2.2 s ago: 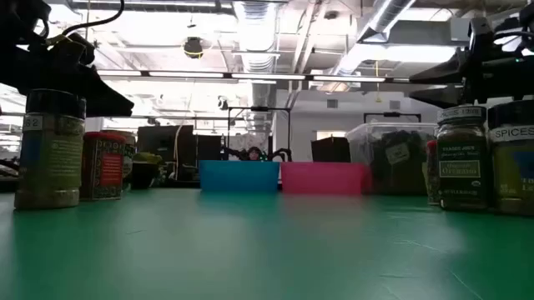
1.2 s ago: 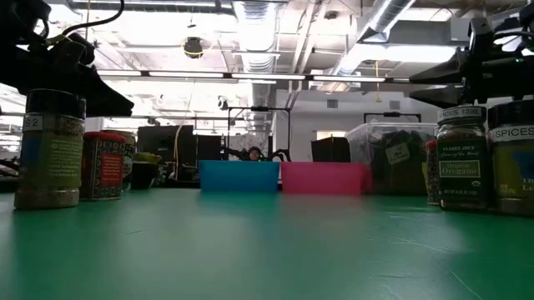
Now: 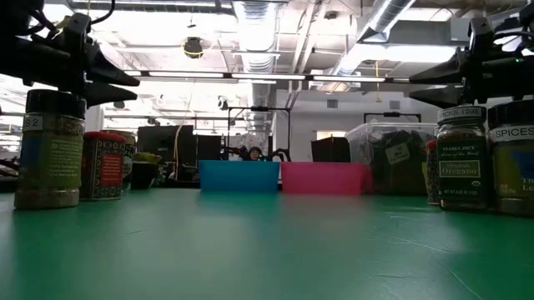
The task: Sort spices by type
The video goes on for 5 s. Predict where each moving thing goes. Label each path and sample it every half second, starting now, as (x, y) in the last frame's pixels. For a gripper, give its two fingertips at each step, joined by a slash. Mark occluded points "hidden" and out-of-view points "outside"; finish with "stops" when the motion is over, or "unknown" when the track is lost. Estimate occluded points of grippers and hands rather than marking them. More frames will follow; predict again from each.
robot's left gripper: (138, 96)/(140, 86) (143, 66)/(144, 55) (159, 46)/(163, 32) (148, 45)/(157, 23) (167, 21)/(169, 7) (170, 21)/(166, 3) (178, 24)/(176, 6) (178, 26)/(177, 7) (177, 25)/(175, 7) stops
robot's right gripper: (407, 85)/(408, 100) (407, 73)/(407, 92) (421, 36)/(417, 58) (431, 61)/(433, 69) (419, 74)/(435, 86) (433, 103)/(451, 107) (448, 115)/(462, 118) (448, 135)/(461, 137) (450, 140)/(460, 141) (442, 124)/(452, 126) (459, 89)/(477, 91)

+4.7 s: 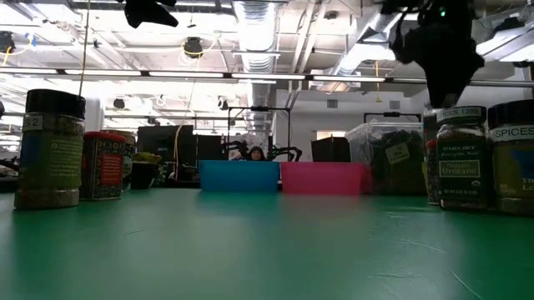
green-labelled oregano jar: (463, 158) (463, 158) (463, 158) (463, 158) (463, 158) (463, 158) (463, 158) (463, 158) (463, 158) (463, 158) (433, 145)
robot's left gripper: (176, 24)/(174, 6) (175, 26)/(173, 9) (173, 31)/(173, 14) (151, 69)/(154, 57) (137, 67)/(132, 46) (147, 56)/(140, 33) (154, 50)/(145, 29) (148, 52)/(137, 31) stops
robot's right gripper: (438, 105)/(450, 108) (470, 99)/(490, 98) (460, 136)/(483, 133) (461, 136)/(487, 135) (447, 111)/(470, 114) (426, 67)/(438, 79) (420, 71)/(434, 83) (438, 77)/(456, 93) (443, 112)/(460, 118) (456, 121)/(468, 125) (438, 115)/(449, 122)

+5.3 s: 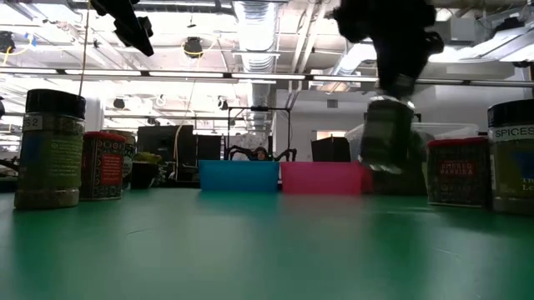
green-labelled oregano jar: (389, 125) (421, 93) (471, 118) (493, 135) hidden hidden hidden hidden hidden hidden hidden
robot's right gripper: (389, 88)/(403, 96) (419, 70)/(436, 73) (464, 89)/(485, 90) (485, 102)/(508, 101) (509, 123)/outside (496, 125)/(521, 122) (495, 124)/(525, 122) (476, 100)/(505, 105) (497, 77)/(514, 86) (462, 79)/(472, 85) (415, 101)/(435, 110)

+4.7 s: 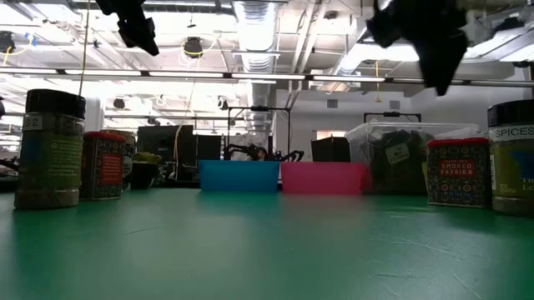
red smoked paprika tin: (459, 172) (459, 172) (459, 172) (443, 164) (369, 112) (308, 98) (289, 114) (296, 133) (300, 145) (310, 178) (321, 182)
robot's left gripper: (154, 52)/(144, 31) (146, 56)/(133, 35) (146, 56)/(133, 36) (147, 57)/(135, 39) (149, 58)/(137, 40) (147, 59)/(135, 40) (149, 52)/(144, 35) (144, 58)/(141, 44) (145, 57)/(139, 44) (145, 56)/(138, 43) (140, 58)/(130, 41)
robot's right gripper: (429, 89)/(443, 96) (432, 121)/(450, 127) (452, 162)/(468, 164) (447, 159)/(456, 161) (357, 97)/(374, 107) (299, 86)/(318, 95) (278, 110)/(298, 115) (290, 138)/(310, 140) (289, 138)/(310, 141) (287, 137)/(311, 141) (277, 124)/(301, 128)

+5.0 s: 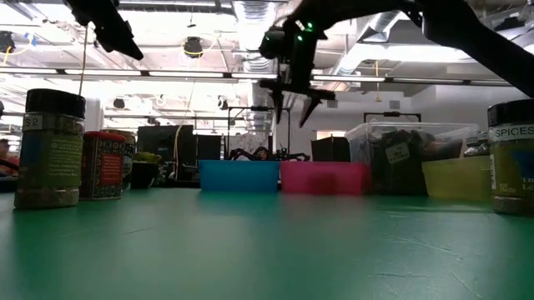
red smoked paprika tin: (321, 182) (321, 182) (321, 182) (320, 182) (314, 181) (307, 182) (307, 181) (302, 180) stops
robot's left gripper: (140, 58)/(130, 41) (131, 64)/(121, 48) (130, 65)/(122, 48) (131, 66)/(124, 50) (134, 55)/(126, 40) (131, 57)/(123, 41) (129, 58)/(121, 42) (129, 58)/(121, 42) (128, 59)/(122, 42) (127, 57)/(117, 39) (125, 58)/(115, 41)
robot's right gripper: (277, 124)/(301, 128) (275, 129)/(297, 131) (314, 153)/(332, 146) (321, 166)/(332, 156) (301, 171)/(312, 163) (301, 152)/(317, 152) (304, 161)/(318, 161) (305, 170)/(319, 172) (296, 153)/(319, 157) (274, 150)/(306, 156) (282, 157)/(313, 161)

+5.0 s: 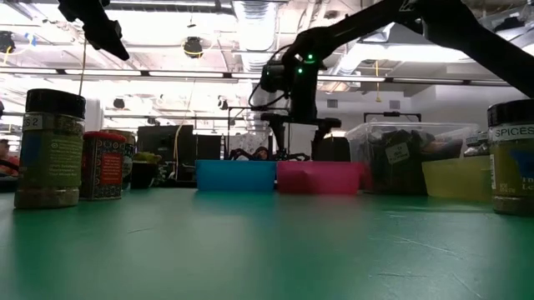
red smoked paprika tin: (300, 181) (300, 181) (300, 181) (299, 180) (293, 165) (285, 113) (282, 65) (286, 25) (283, 2) (261, 0) (253, 0)
robot's left gripper: (125, 58)/(115, 41) (115, 64)/(104, 47) (113, 63)/(101, 46) (114, 63)/(102, 46) (119, 61)/(107, 43) (157, 36)/(151, 10) (183, 42)/(181, 12) (213, 41)/outside (225, 25)/outside (234, 17)/outside (236, 7)/outside
robot's right gripper: (282, 157)/(313, 161) (288, 170)/(319, 173) (288, 182)/(318, 185) (288, 183)/(312, 187) (282, 167)/(307, 170) (267, 115)/(294, 118) (258, 69)/(285, 71) (253, 23)/(285, 29) outside outside outside

